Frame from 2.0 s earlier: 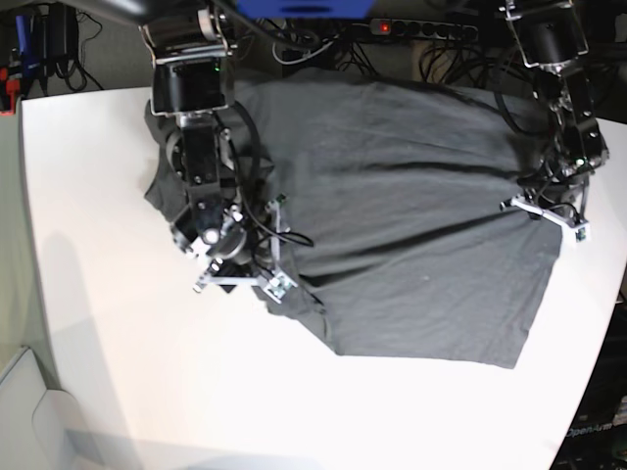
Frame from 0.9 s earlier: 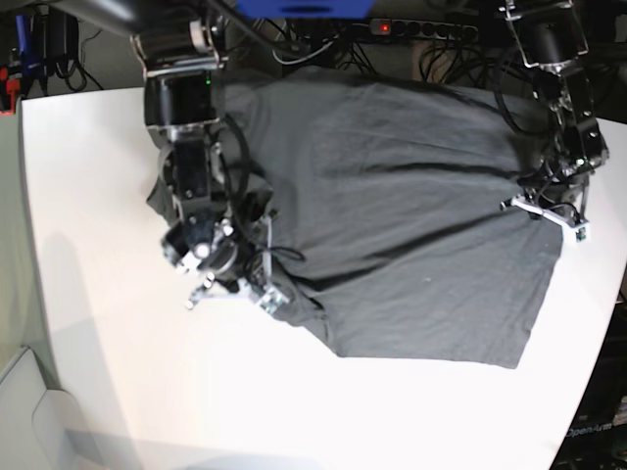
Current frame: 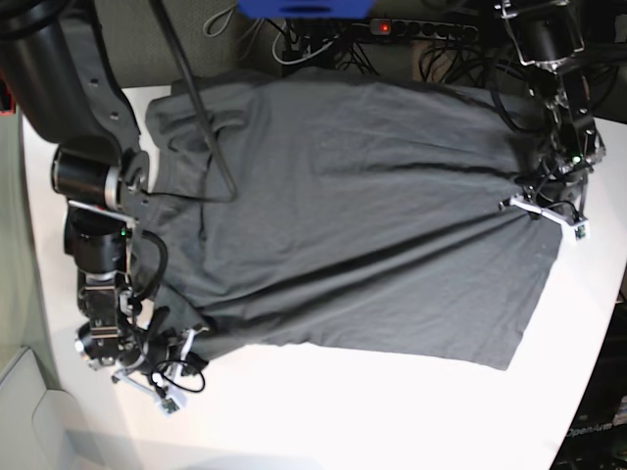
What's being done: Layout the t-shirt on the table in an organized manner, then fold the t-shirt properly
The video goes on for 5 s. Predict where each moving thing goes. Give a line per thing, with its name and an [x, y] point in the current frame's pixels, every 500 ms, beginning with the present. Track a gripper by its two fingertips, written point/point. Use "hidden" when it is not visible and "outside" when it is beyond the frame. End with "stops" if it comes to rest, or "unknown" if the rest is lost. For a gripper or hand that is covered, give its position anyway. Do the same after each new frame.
dark grey t-shirt: [343, 215] [343, 215] [345, 215] [364, 212] [361, 213] [370, 204] stops
robot's left gripper: [526, 204]/[526, 204] [527, 203]/[526, 203] [529, 199]/[529, 199] [549, 187]/[549, 187] [521, 231]/[521, 231] [519, 227]/[519, 227] [533, 217]/[532, 217] stops
robot's right gripper: [194, 366]/[192, 367] [214, 382]/[198, 389] [241, 367]/[219, 377] [246, 294]/[233, 302] [236, 248]/[224, 257] [228, 206]/[219, 219] [226, 291]/[216, 303] [265, 283]/[245, 306] [248, 303]/[224, 321] [256, 292]/[233, 308] [258, 293]/[240, 306]

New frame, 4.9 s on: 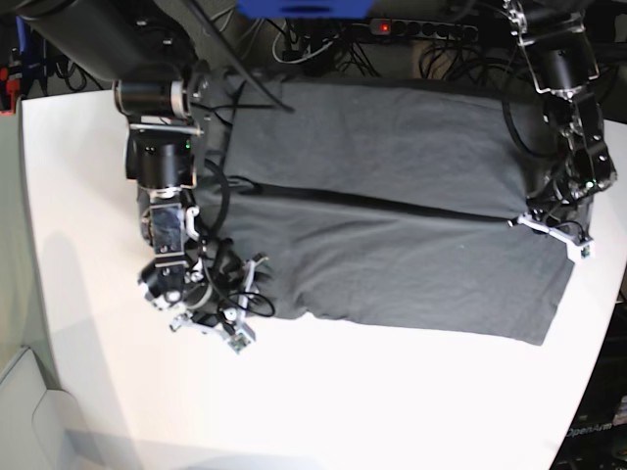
robot's right gripper: [256, 298]/[239, 311] [250, 295]/[243, 301] [223, 330]/[218, 334] [239, 313]/[222, 325] [246, 303]/[228, 316] [253, 294]/[235, 305] [229, 302]/[226, 304] [205, 327]/[202, 328] [195, 352]/[192, 354] [157, 384]/[154, 385] [215, 338]/[211, 340]

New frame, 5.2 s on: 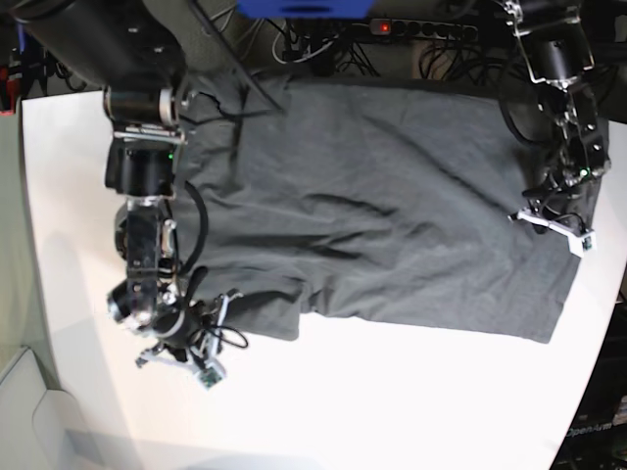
dark grey t-shirt: [364, 204] [362, 208] [351, 209] [350, 209] [349, 209] [342, 213] [337, 217] stops
robot's left gripper: [533, 215]/[533, 215] [533, 215]/[533, 215] [519, 210]/[519, 210] [553, 202]/[553, 202] [544, 178]/[544, 178] [528, 220]/[527, 221] [506, 250]/[506, 250] [529, 261]/[528, 261] [518, 274]/[518, 274] [498, 300]/[498, 300] [475, 328]/[475, 328]
robot's right gripper: [219, 344]/[215, 347] [222, 279]/[218, 282] [199, 312]/[195, 314] [152, 284]/[148, 287] [163, 228]/[159, 231] [171, 280]/[167, 282] [165, 312]/[161, 314] [179, 361]/[175, 363] [239, 330]/[234, 333] [241, 312]/[237, 314] [227, 310]/[223, 312]

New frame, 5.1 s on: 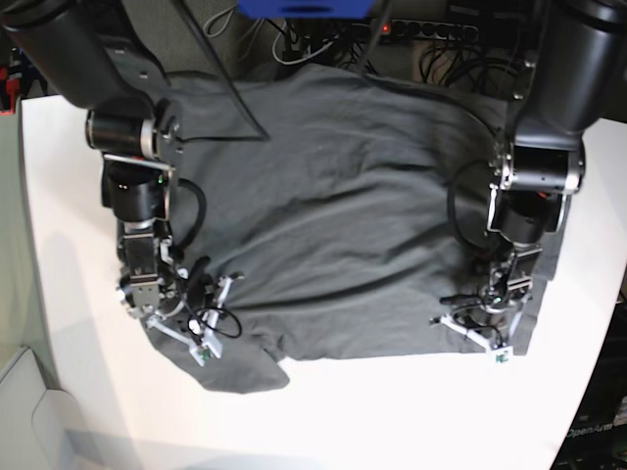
dark grey t-shirt: [337, 221] [335, 224] [332, 226] [331, 228] [330, 228] [328, 230] [324, 235] [321, 240] stops
robot's left gripper: [468, 334]/[468, 334] [498, 359]/[497, 359] [493, 298]/[493, 298] [511, 310]/[511, 310] [517, 328]/[517, 328] [517, 251]/[517, 251] [513, 247]/[512, 247] [515, 253]/[515, 253] [520, 270]/[519, 270] [512, 281]/[512, 281] [519, 250]/[510, 250]
robot's right gripper: [223, 310]/[219, 312] [189, 318]/[185, 320] [200, 306]/[196, 309] [216, 325]/[211, 327] [174, 336]/[170, 338] [162, 260]/[158, 263] [172, 296]/[168, 298] [142, 312]/[138, 314] [144, 305]/[140, 308] [148, 268]/[138, 275] [134, 247]/[112, 261]

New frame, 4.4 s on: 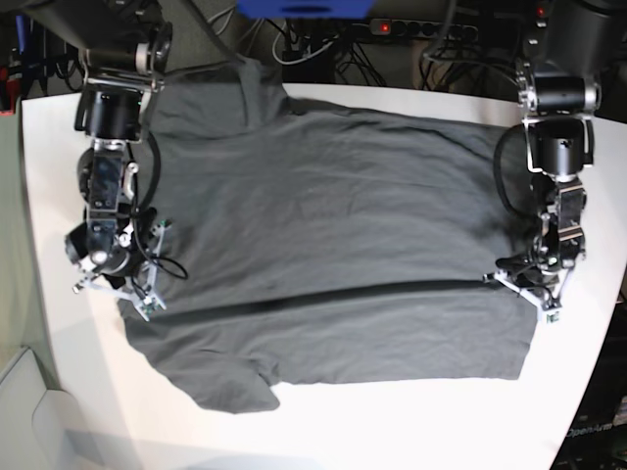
robot's left gripper: [516, 283]/[515, 283] [497, 270]/[496, 270] [583, 197]/[545, 199] [596, 145]/[551, 146] [578, 145]/[536, 150] [568, 157]/[548, 159] [554, 162]/[548, 162] stops
robot's right gripper: [146, 265]/[140, 269] [134, 269]/[112, 282] [86, 195]/[62, 201] [70, 149]/[46, 154] [77, 146]/[53, 151] [77, 137]/[53, 142] [93, 126]/[68, 130] [153, 134]/[118, 139] [152, 109]/[118, 112] [176, 98]/[143, 101] [186, 105]/[155, 106]

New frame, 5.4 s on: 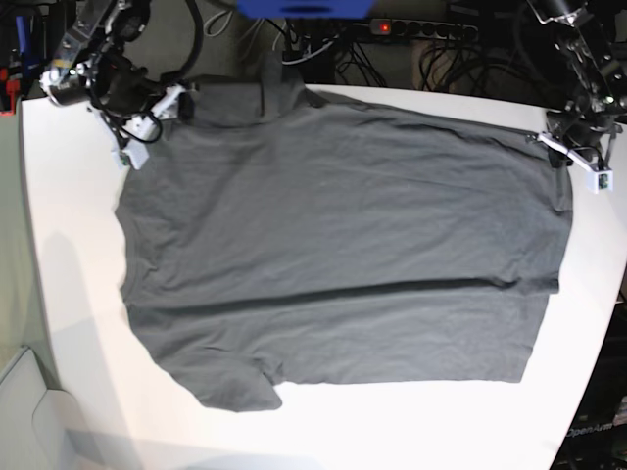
dark grey t-shirt: [328, 243] [329, 243] [329, 242] [327, 251] [326, 262] [325, 275] [325, 287] stops
robot's left gripper: [554, 161]/[548, 161] [555, 161]/[549, 161] [559, 166]/[552, 166] [567, 190]/[560, 190] [565, 208]/[559, 208] [579, 229]/[573, 230] [568, 243]/[562, 244] [570, 259]/[564, 261] [566, 256]/[561, 258] [609, 231]/[567, 248] [613, 209]/[570, 224]
robot's right gripper: [194, 106]/[169, 109] [192, 109]/[189, 109] [177, 137]/[174, 137] [162, 176]/[159, 177] [156, 197]/[154, 198] [164, 222]/[162, 222] [167, 256]/[165, 256] [163, 251]/[162, 251] [172, 264]/[170, 264] [170, 259]/[137, 263] [184, 178]/[150, 183]

